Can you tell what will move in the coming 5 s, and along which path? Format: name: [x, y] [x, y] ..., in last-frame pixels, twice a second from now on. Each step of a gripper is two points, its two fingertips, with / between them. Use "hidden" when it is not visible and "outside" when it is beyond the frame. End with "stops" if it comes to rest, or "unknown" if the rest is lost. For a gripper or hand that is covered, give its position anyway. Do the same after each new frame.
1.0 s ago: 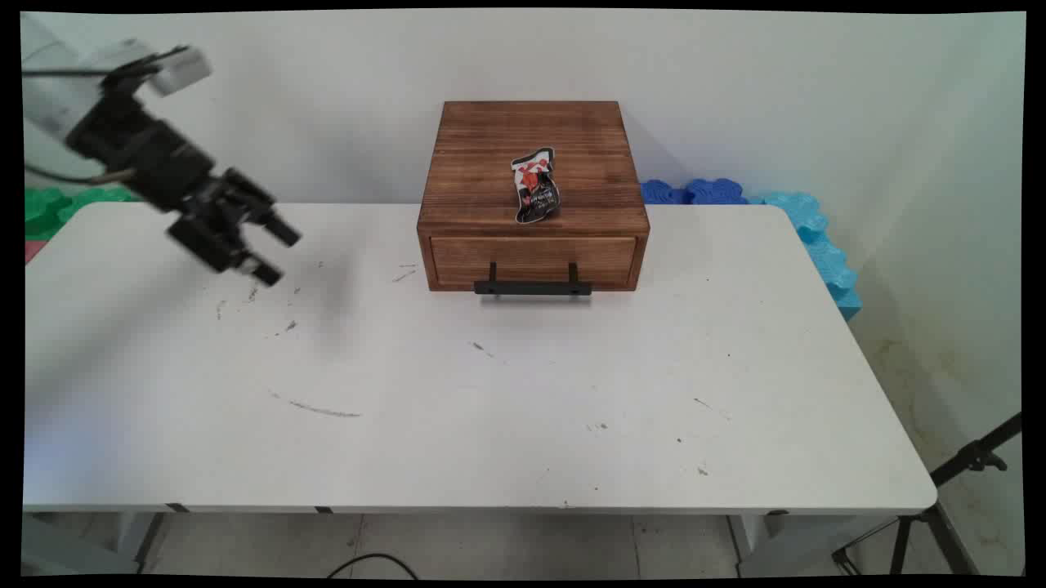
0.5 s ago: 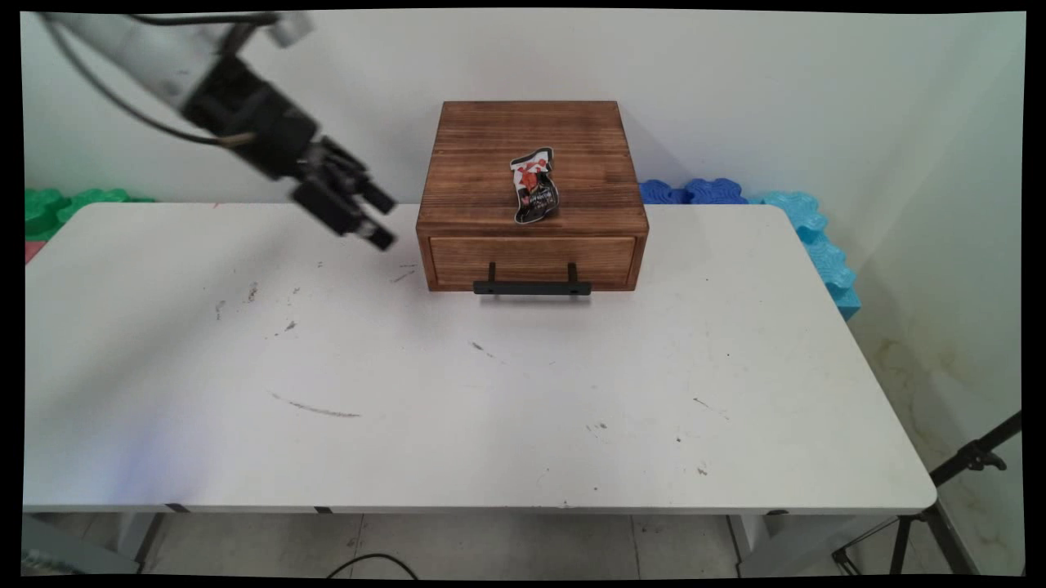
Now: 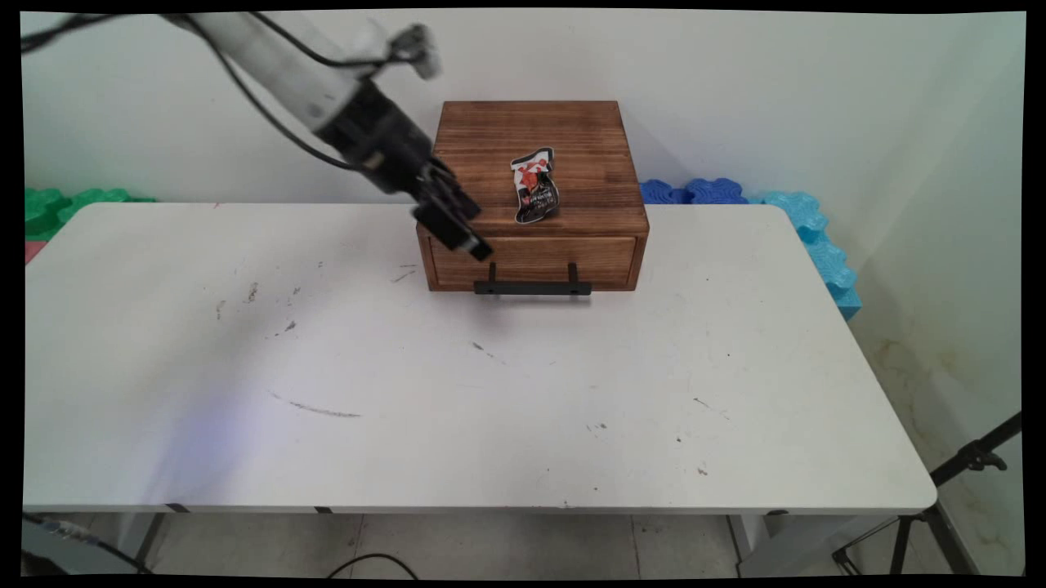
wooden drawer with black handle: [533, 207] [533, 207] [533, 207] [533, 207] [533, 207] [533, 214] [533, 224] [533, 238] [534, 256] [536, 275] [536, 292]
blue snack box: hidden hidden hidden hidden hidden hidden hidden [538, 250] [538, 262] [538, 277] [538, 294]
gold snack packet: hidden hidden hidden hidden hidden hidden hidden [564, 240] [565, 251] [567, 266] [567, 283]
black robot gripper: [476, 214]/[487, 255] [523, 235]/[535, 281] [536, 256]/[543, 305] [539, 272]/[543, 321] [538, 285]/[543, 332] [537, 302]/[543, 348] [536, 319]/[543, 367] [535, 343]/[541, 390] [534, 370]/[541, 419] [538, 398]/[544, 447] [544, 425]/[551, 474]

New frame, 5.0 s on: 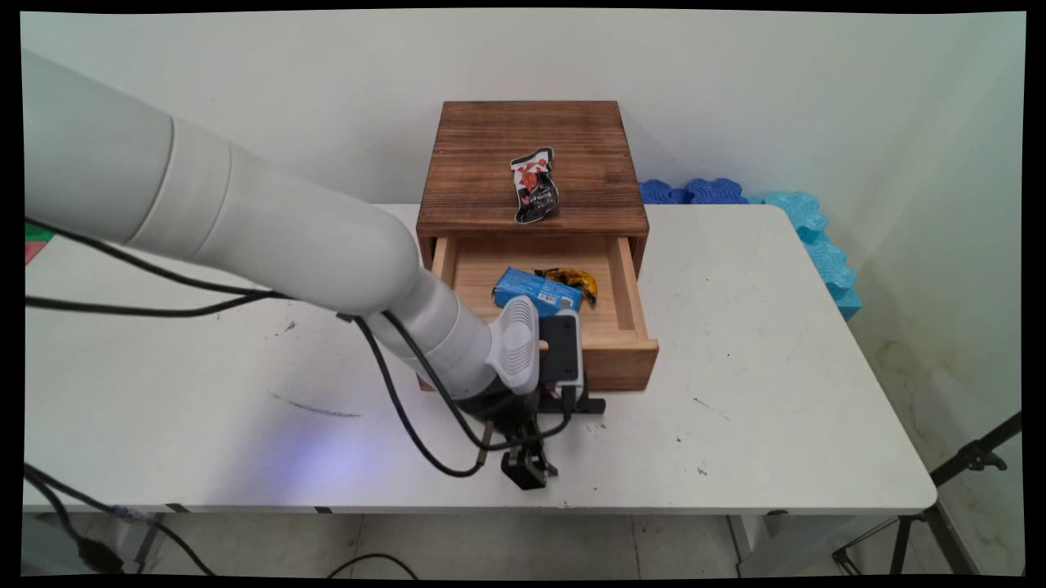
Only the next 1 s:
wooden drawer with black handle: [536, 292] [536, 303] [538, 317]
blue snack box: [538, 294] [538, 305] [538, 317]
gold snack packet: [567, 283] [567, 293] [569, 305]
black robot gripper: [544, 425]/[551, 474] [541, 441]/[547, 491] [536, 461]/[543, 513]

